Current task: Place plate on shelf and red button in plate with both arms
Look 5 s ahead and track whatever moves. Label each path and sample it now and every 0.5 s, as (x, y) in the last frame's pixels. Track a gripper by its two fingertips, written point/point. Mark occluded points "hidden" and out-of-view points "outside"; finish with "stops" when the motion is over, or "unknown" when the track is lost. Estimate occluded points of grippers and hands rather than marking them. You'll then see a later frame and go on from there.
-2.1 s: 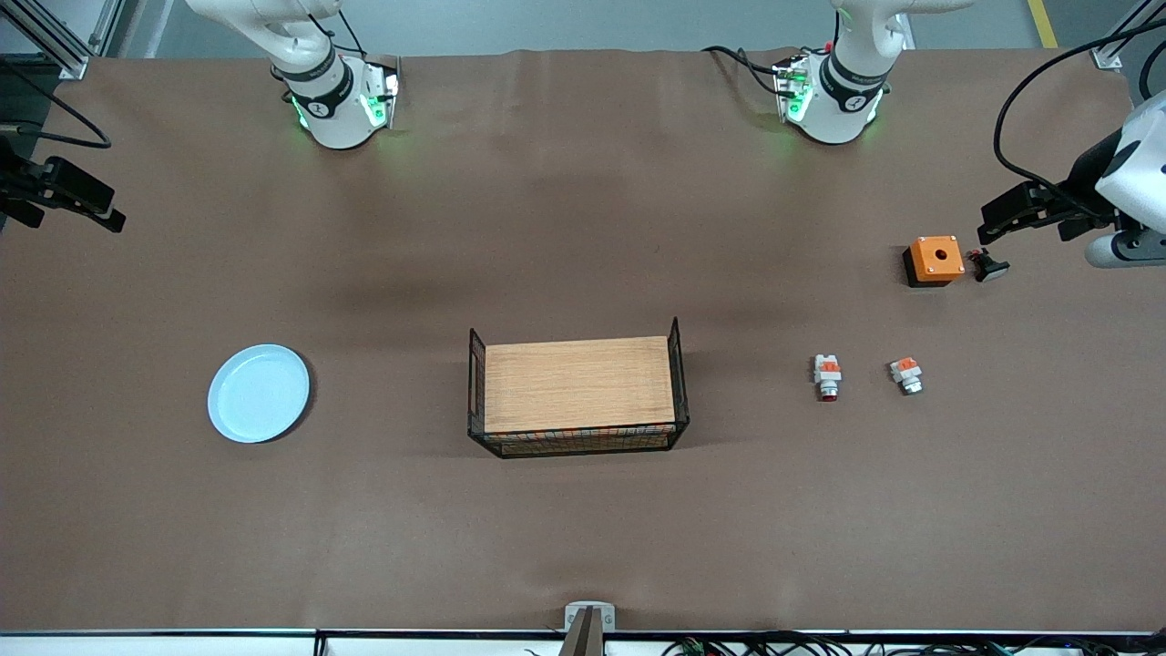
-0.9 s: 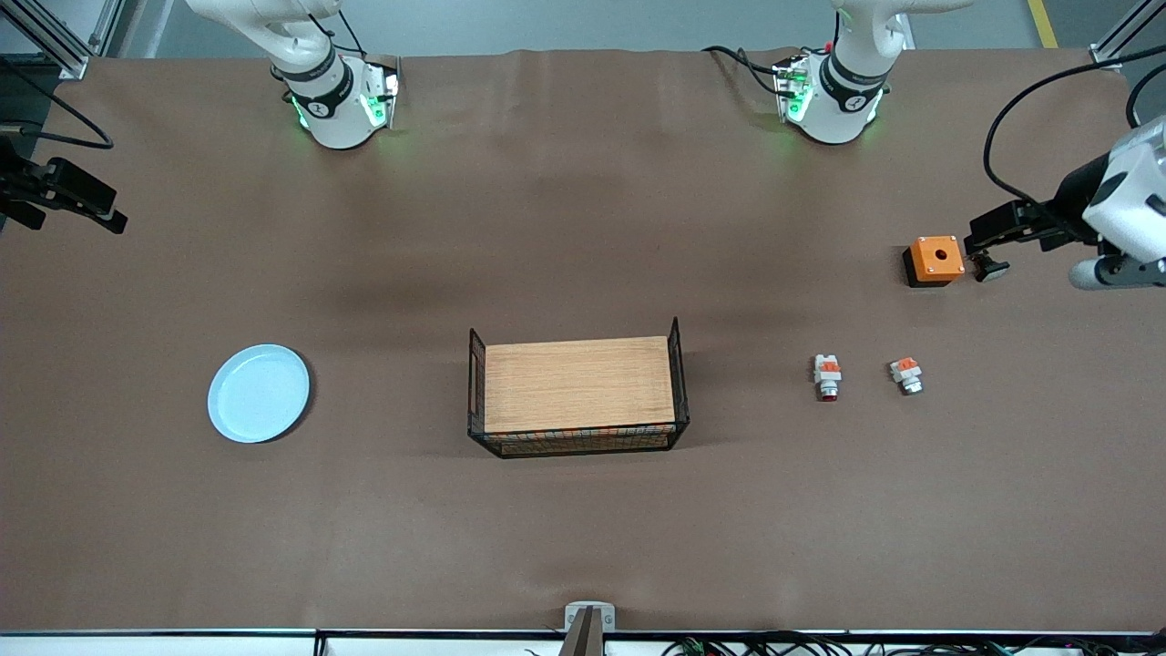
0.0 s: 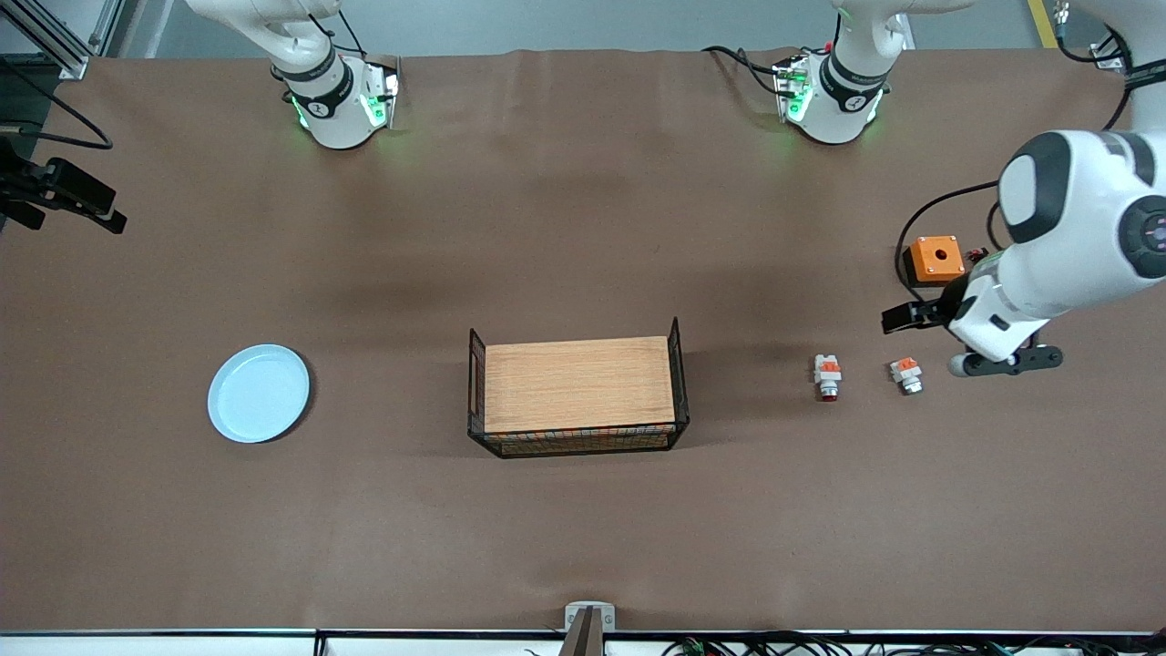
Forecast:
red push button: (827, 377) (827, 377) (827, 377) (827, 377) (827, 377) (827, 377) (827, 377) (856, 372) (895, 365) stops
robot's left gripper: (886, 329)/(941, 323) (840, 363)/(891, 359) (817, 379)/(866, 378) (808, 378)/(856, 379) (801, 381)/(847, 382) (805, 376)/(838, 377) (814, 374)/(835, 375) (838, 369)/(860, 369) (883, 362)/(908, 361) stops
robot's right gripper: (44, 223)/(120, 227) (44, 223)/(120, 227) (44, 223)/(120, 227) (36, 219)/(112, 225) (26, 218)/(103, 225) (69, 274)/(138, 282) (95, 332)/(156, 340) (122, 358)/(174, 362) (174, 376)/(219, 376) (195, 388)/(237, 387) (209, 392)/(233, 392)

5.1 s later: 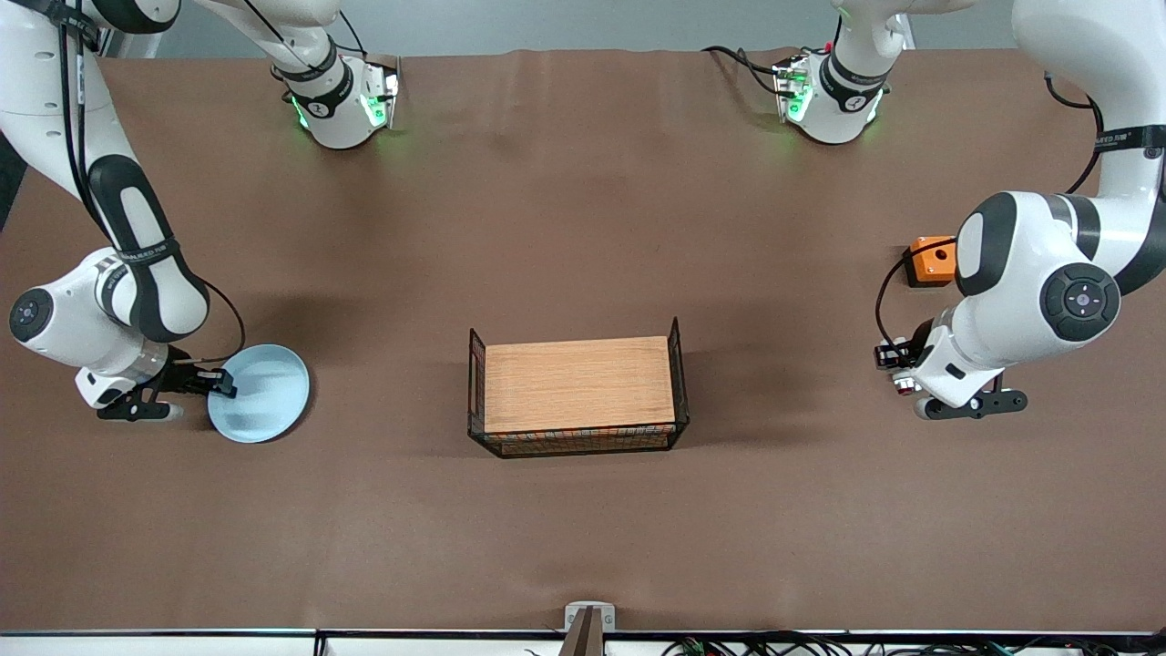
light blue plate: (259, 394) (272, 392) (292, 379) (323, 351) (354, 323) (421, 323) (487, 323) (546, 327) (561, 349) (569, 364) (570, 373)
red push button: (896, 366) (908, 376) (914, 379) (911, 374) (909, 370) (869, 360) (829, 351) (790, 340) (756, 326) (730, 316) (729, 320)
robot's left gripper: (882, 364)/(907, 361) (897, 374)/(922, 371) (905, 381)/(930, 376) (902, 377)/(926, 368) (892, 376)/(911, 359) (866, 380)/(878, 358) (830, 377)/(836, 351) (782, 356)/(787, 330) (748, 340)/(752, 314) (723, 331)/(726, 304) (722, 334)/(725, 308)
robot's right gripper: (211, 393)/(231, 392) (228, 388)/(229, 389) (221, 368)/(222, 368) (234, 307)/(235, 308) (322, 263)/(323, 264) (425, 237)/(426, 238) (508, 247)/(508, 249) (546, 263)/(546, 264) (568, 290)/(568, 291) (573, 308)/(573, 309) (574, 318)/(574, 319)

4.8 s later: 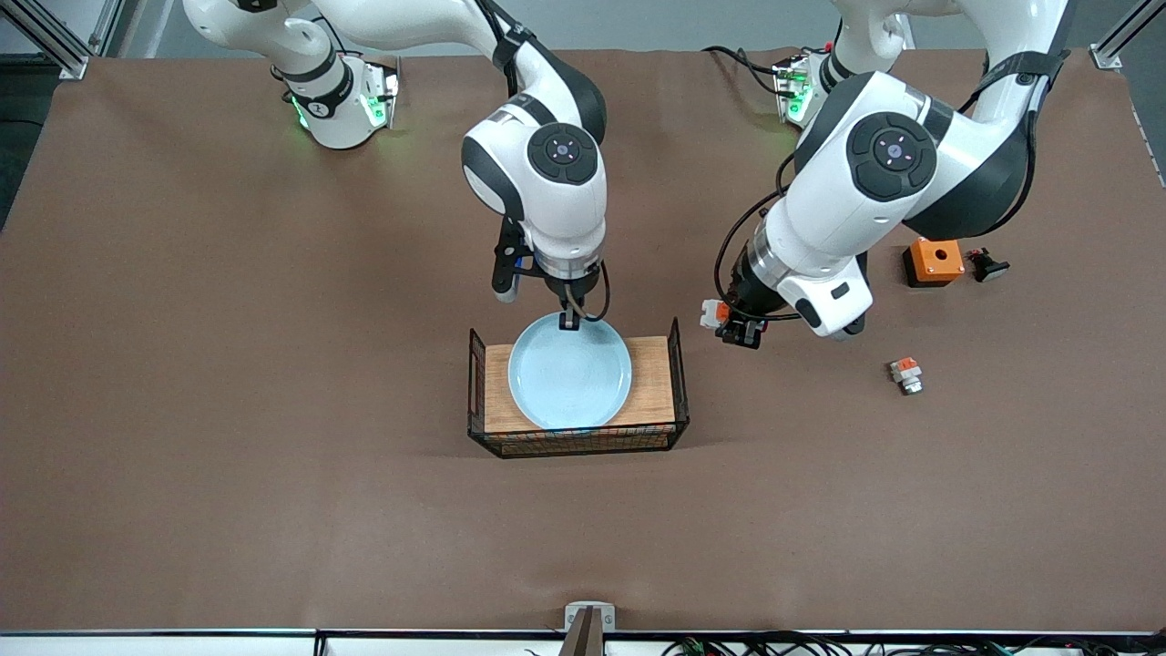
red push button: (727, 319) (734, 323) (729, 320) (697, 313) (636, 327) (592, 347) (580, 359) (577, 366) stops
robot's left gripper: (722, 333)/(725, 307) (728, 337)/(730, 310) (727, 336)/(730, 310) (698, 327)/(701, 301) (619, 342)/(618, 316) (580, 367)/(579, 344) (569, 377)/(568, 354) (567, 382)/(566, 360) (570, 391)/(568, 354) (573, 405)/(569, 354) (649, 416)/(642, 358)
robot's right gripper: (574, 317)/(574, 318) (577, 312)/(574, 334) (580, 296)/(573, 347) (536, 300)/(538, 357) (422, 290)/(452, 346) (264, 282)/(318, 320) (145, 289)/(210, 306) (88, 289)/(157, 297) (80, 291)/(153, 294) (72, 291)/(145, 294) (50, 267)/(126, 271)

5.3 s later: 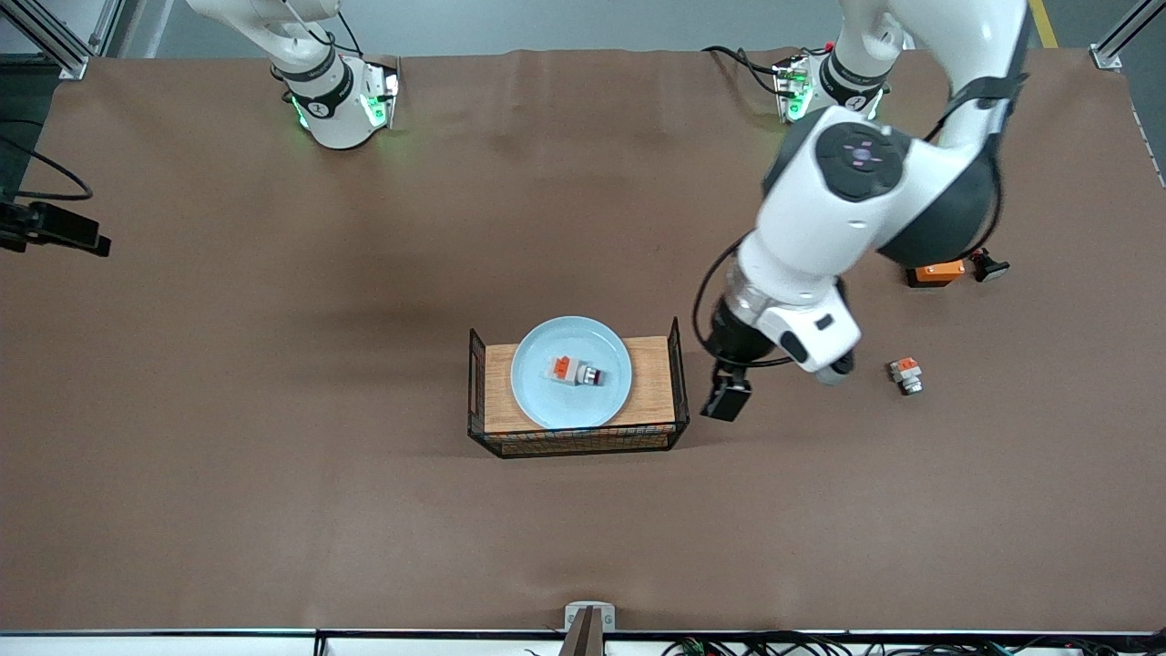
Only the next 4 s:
robot's left gripper: (706, 412)/(708, 352) (802, 405)/(833, 355) (913, 390)/(961, 357) (968, 331)/(1027, 314) (976, 312)/(1036, 297) (977, 314)/(1038, 300) (996, 303)/(1060, 291) (1003, 295)/(1070, 284) (1012, 288)/(1083, 281)
robot's right gripper: (29, 244)/(106, 248) (22, 224)/(98, 229) (22, 204)/(100, 208) stops

